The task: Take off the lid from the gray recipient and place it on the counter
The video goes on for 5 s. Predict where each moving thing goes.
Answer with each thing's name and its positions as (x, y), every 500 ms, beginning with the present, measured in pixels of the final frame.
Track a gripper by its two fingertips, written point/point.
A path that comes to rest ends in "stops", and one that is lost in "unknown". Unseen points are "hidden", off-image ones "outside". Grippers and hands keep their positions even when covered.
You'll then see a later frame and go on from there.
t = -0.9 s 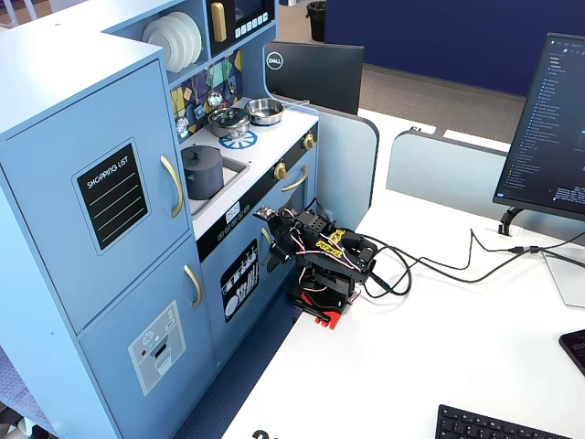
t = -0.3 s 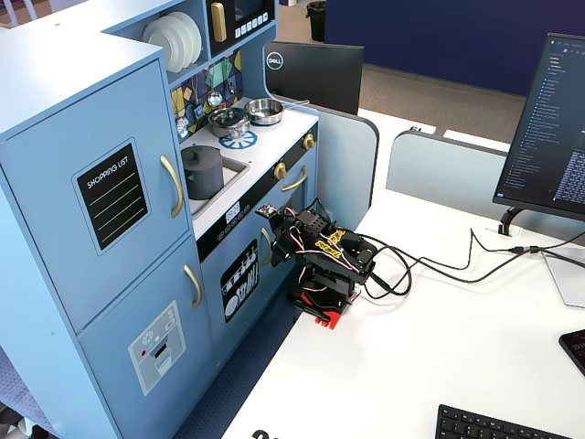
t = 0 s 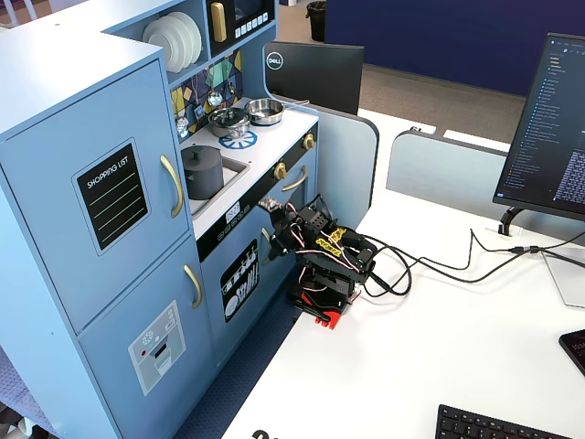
gray pot lid: (200, 157) (200, 157) (200, 157) (200, 157) (200, 157) (200, 157) (200, 157) (200, 157) (199, 148) (211, 134) (241, 118)
black robot gripper: (270, 261)/(261, 252) (250, 218)/(251, 208) (230, 174)/(242, 163) (214, 160)/(230, 148) (202, 159)/(218, 147) (196, 159)/(209, 148) (194, 158)/(202, 150) (191, 157)/(196, 152) (192, 146)/(195, 143) (205, 131)/(209, 128) (237, 115)/(241, 112)

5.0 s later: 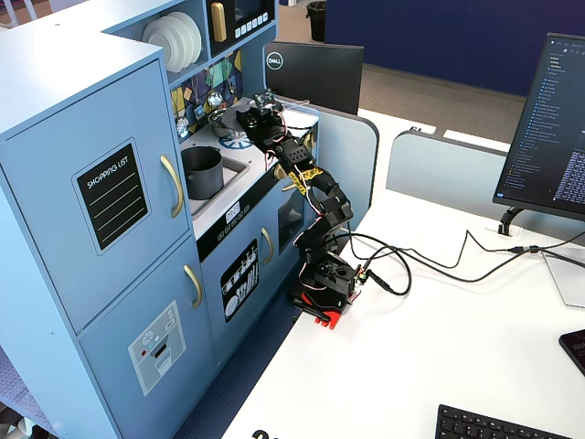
gray pot lid: (240, 117) (253, 128) (262, 138) (258, 145) (256, 150) stops
black robot gripper: (236, 114)/(240, 112) (247, 125)/(252, 122) (255, 135)/(261, 132) (252, 142)/(258, 140) (248, 149)/(255, 145) (241, 151)/(256, 145) (237, 148)/(256, 143) (236, 145)/(258, 137) (243, 169)/(261, 161) (254, 211)/(263, 204) (264, 252)/(266, 248)

